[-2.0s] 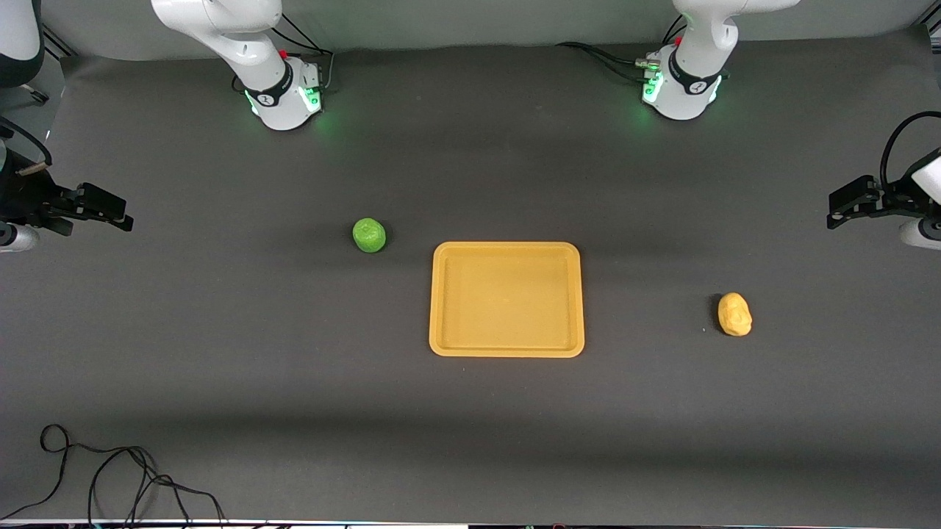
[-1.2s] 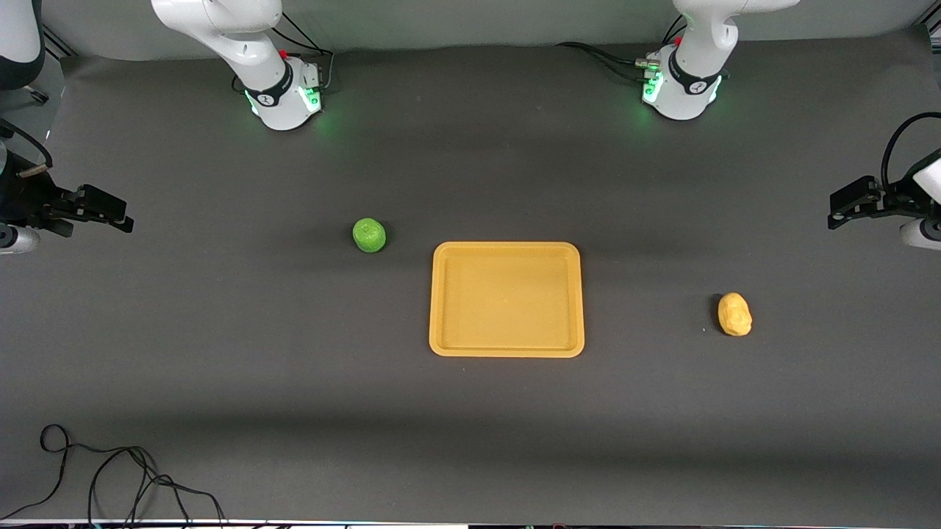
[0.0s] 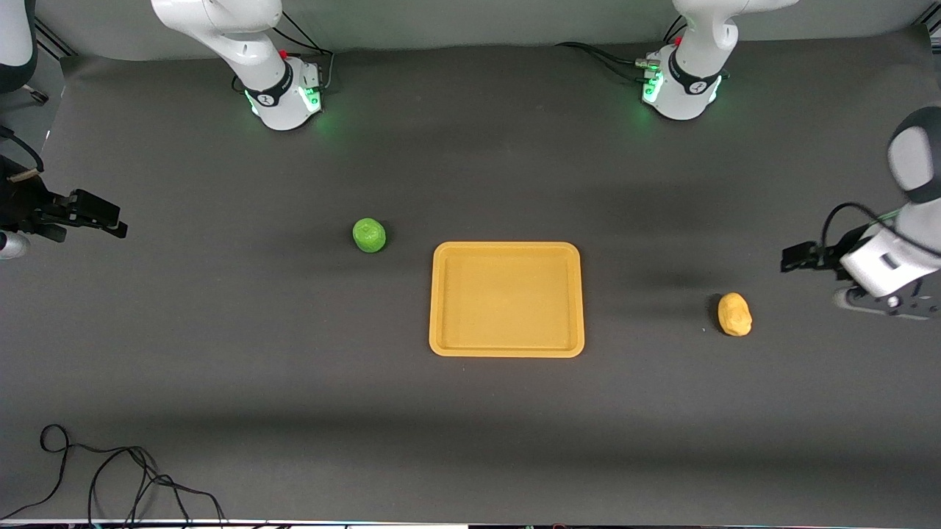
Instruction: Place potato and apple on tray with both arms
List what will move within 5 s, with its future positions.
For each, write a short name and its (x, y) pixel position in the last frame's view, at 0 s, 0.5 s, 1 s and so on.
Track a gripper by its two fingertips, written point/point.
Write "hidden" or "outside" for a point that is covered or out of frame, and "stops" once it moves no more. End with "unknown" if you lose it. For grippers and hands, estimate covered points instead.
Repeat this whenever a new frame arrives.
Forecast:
yellow potato: (734, 314) (734, 314) (737, 318) (740, 322) (738, 323) (720, 328) (629, 312) (566, 301) stops
robot's left gripper: (784, 268)/(835, 274) (752, 290)/(796, 296) (727, 306)/(764, 310) (733, 318)/(758, 321) (731, 319)/(756, 321) (715, 330)/(739, 330) (614, 314)/(639, 311) (556, 304)/(578, 301) (550, 303)/(574, 300) (566, 308)/(604, 302) (698, 296)/(751, 293)
robot's right gripper: (66, 236)/(123, 233) (68, 237)/(124, 234) (68, 238)/(124, 234) (68, 238)/(124, 234) (67, 238)/(124, 234) (68, 238)/(124, 235) (68, 239)/(124, 235) (112, 237)/(167, 231) (272, 184)/(327, 179) (312, 171)/(359, 164) (331, 214)/(371, 210)

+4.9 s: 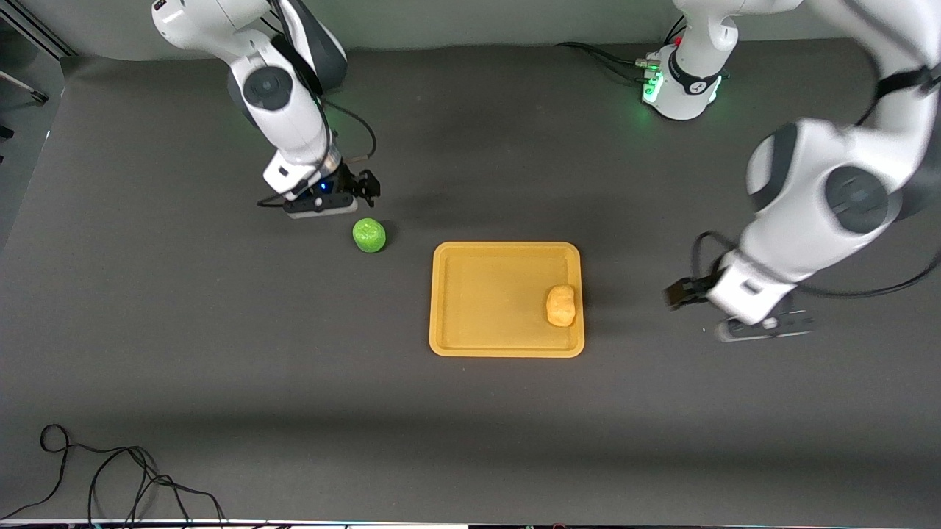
green apple: (369, 235) (369, 235) (368, 237) (352, 231) (350, 226) (443, 243) (508, 259) (507, 278) (505, 296) (504, 307) (504, 307)
robot's left gripper: (671, 305)/(721, 299) (807, 253)/(869, 257) (803, 249)/(858, 256) (809, 249)/(871, 257) (808, 249)/(869, 257) (806, 249)/(867, 257) (805, 249)/(865, 257) (804, 249)/(865, 257) (796, 250)/(854, 258) stops
robot's right gripper: (329, 207)/(370, 202) (343, 234)/(379, 231) (349, 239)/(380, 237) (333, 228)/(365, 227) (321, 227)/(361, 225) (430, 253)/(470, 251) (487, 277)/(521, 275) (489, 301)/(520, 300) (488, 307)/(518, 306) (482, 298)/(524, 297) (411, 252)/(465, 252)

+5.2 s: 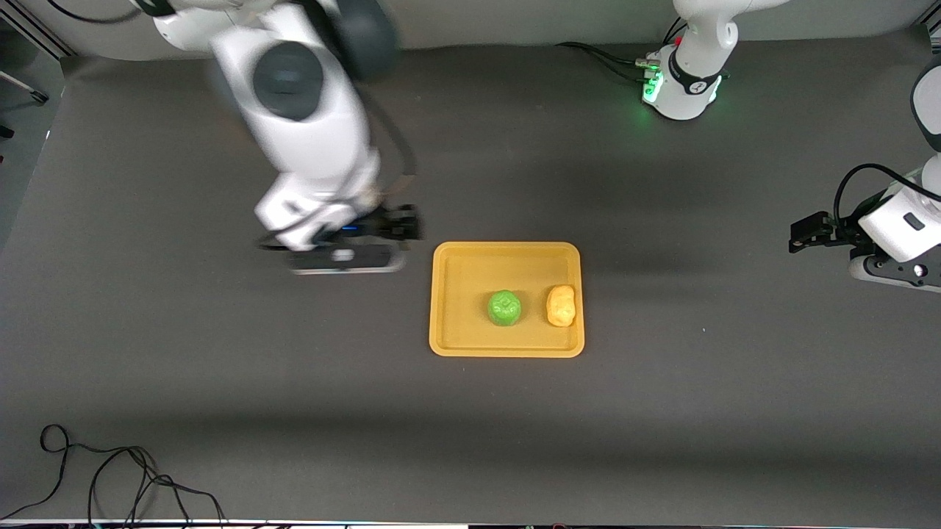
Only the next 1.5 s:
robot's right gripper: (342, 246)/(400, 245) (157, 230)/(215, 226) (73, 227)/(128, 226) (72, 227)/(129, 226)

